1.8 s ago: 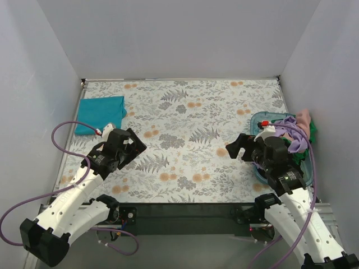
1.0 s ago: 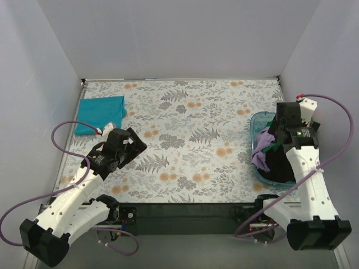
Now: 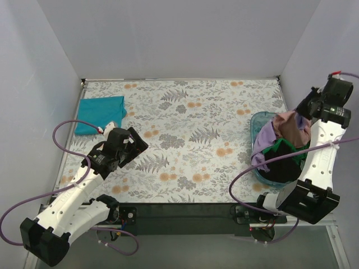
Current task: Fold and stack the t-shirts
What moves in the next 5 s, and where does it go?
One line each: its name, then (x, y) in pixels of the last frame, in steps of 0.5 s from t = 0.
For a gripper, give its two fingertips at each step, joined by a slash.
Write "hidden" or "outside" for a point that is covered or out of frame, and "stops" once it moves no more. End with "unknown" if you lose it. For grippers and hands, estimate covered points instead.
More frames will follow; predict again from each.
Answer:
purple t-shirt: (272, 137) (268, 116) (232, 113) (168, 114) (154, 115) (177, 121) (192, 125) stops
robot's left gripper: (131, 157)/(147, 144) (129, 157)/(146, 144) (127, 156)/(143, 141) (119, 153)/(132, 136) (117, 154)/(131, 137) (135, 153)/(151, 140) (150, 135)/(165, 127) (157, 126)/(170, 119) (159, 124)/(168, 119) (161, 121)/(168, 118) (164, 128)/(170, 124)
robot's right gripper: (297, 109)/(297, 109) (309, 36)/(309, 36) (219, 48)/(219, 48) (141, 61)/(141, 61) (229, 110)/(229, 110) (220, 124)/(237, 126) (222, 141)/(240, 142) (223, 146)/(240, 148) (222, 149)/(240, 150) stops

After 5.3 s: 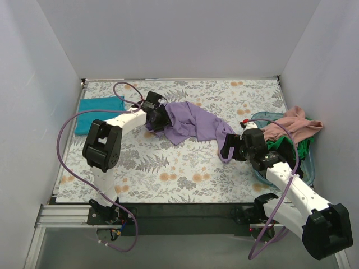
purple t-shirt: (192, 125) (192, 125) (192, 125) (192, 125) (191, 125) (183, 126) (176, 132) (173, 135) (176, 141) (185, 136) (180, 116)
robot's left gripper: (164, 129)/(172, 126) (160, 119)/(169, 114) (157, 122)/(166, 117) (162, 118)/(167, 116) (161, 122)/(162, 121) (148, 126)/(149, 126) (142, 137)/(143, 136) (128, 122)/(129, 121) (87, 101)/(88, 100) (115, 77)/(116, 75) (22, 76)/(22, 75)
robot's right gripper: (221, 151)/(238, 152) (221, 151)/(238, 152) (221, 152)/(238, 153) (221, 152)/(238, 153) (219, 156)/(236, 156) (219, 159)/(235, 159) (220, 161)/(221, 161) (230, 136)/(230, 136) (276, 112)/(276, 112) (270, 98)/(270, 98) (302, 101)/(302, 101)

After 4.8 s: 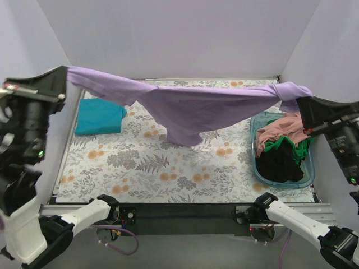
purple t-shirt: (185, 105) (169, 137) (167, 137) (172, 133) (176, 131) stops
robot's left gripper: (63, 65)/(64, 64) (28, 66)/(29, 65) (117, 64)/(130, 52) (129, 92)/(145, 82) (126, 134)/(142, 121) (126, 159)/(140, 145) (124, 176)/(137, 159) (123, 173)/(135, 156) (123, 179)/(135, 161) (124, 183)/(136, 166) (124, 183)/(136, 166)
robot's right gripper: (297, 91)/(297, 91) (291, 103)/(291, 103) (237, 94)/(242, 95) (219, 99)/(237, 100) (214, 142)/(231, 141) (218, 157)/(235, 157) (212, 162)/(229, 161) (203, 169)/(220, 168) (224, 169)/(240, 173) (237, 169)/(247, 175) (242, 167)/(242, 167)

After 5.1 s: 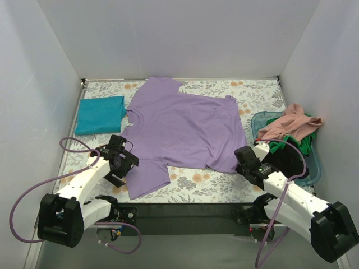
purple t-shirt: (177, 133) (178, 134) (178, 134) (178, 134) (178, 135) (178, 135) (178, 135) (178, 137) (179, 139) (180, 140) (183, 135)
robot's left gripper: (124, 183)/(137, 166) (126, 184)/(139, 167) (129, 191)/(143, 176) (124, 196)/(139, 183) (131, 195)/(136, 191) (132, 195)/(136, 191) (134, 194)/(135, 193) (131, 186)/(132, 186) (126, 181)/(127, 180) (129, 174)/(130, 173) (138, 146)/(139, 145)
robot's right gripper: (242, 167)/(242, 167) (248, 173)/(248, 173) (250, 174)/(250, 174) (251, 173)/(251, 173) (252, 172)/(252, 172) (252, 172)/(252, 172) (253, 171)/(253, 171) (249, 167)/(249, 167) (257, 169)/(257, 169) (253, 175)/(253, 175) (253, 158)/(253, 158)

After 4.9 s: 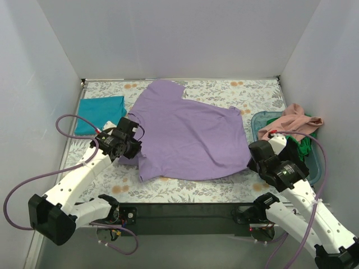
purple t-shirt: (183, 136) (181, 128) (181, 124) (181, 125) (180, 125) (178, 125) (175, 127) stops
robot's left gripper: (138, 150)/(139, 149) (136, 127)/(137, 126) (138, 112)/(141, 106) (130, 119)/(139, 104) (120, 156)/(130, 142) (123, 146)/(124, 145) (111, 149)/(111, 148) (109, 157)/(111, 152) (111, 155)/(119, 136) (131, 147)/(138, 138) (134, 142)/(136, 140)
robot's right gripper: (253, 161)/(253, 161) (252, 139)/(252, 139) (253, 128)/(253, 128) (235, 120)/(253, 124) (214, 149)/(231, 147) (221, 155)/(239, 154) (227, 157)/(245, 159) (219, 154)/(236, 154) (219, 159)/(236, 160) stops

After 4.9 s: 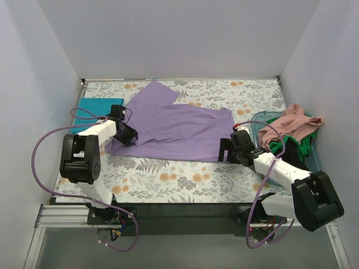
purple t-shirt: (173, 128) (173, 128) (173, 128) (173, 128) (173, 128) (173, 128) (173, 128) (173, 128) (173, 139) (174, 152) (174, 152)
robot's left gripper: (134, 143)/(137, 139) (137, 139)/(137, 138) (135, 139)/(139, 134) (139, 137)/(140, 137) (147, 127)/(148, 127) (152, 123)/(160, 116) (144, 124)/(159, 113) (136, 141)/(150, 130) (134, 163)/(146, 149) (130, 164)/(143, 149) (135, 114)/(149, 103)
robot's right gripper: (220, 157)/(237, 159) (220, 157)/(237, 158) (220, 157)/(238, 158) (221, 157)/(238, 159) (221, 158)/(239, 160) (222, 159)/(240, 160) (222, 157)/(239, 159) (214, 151)/(231, 150) (221, 163)/(237, 166) (224, 168)/(241, 172) (220, 126)/(238, 129)

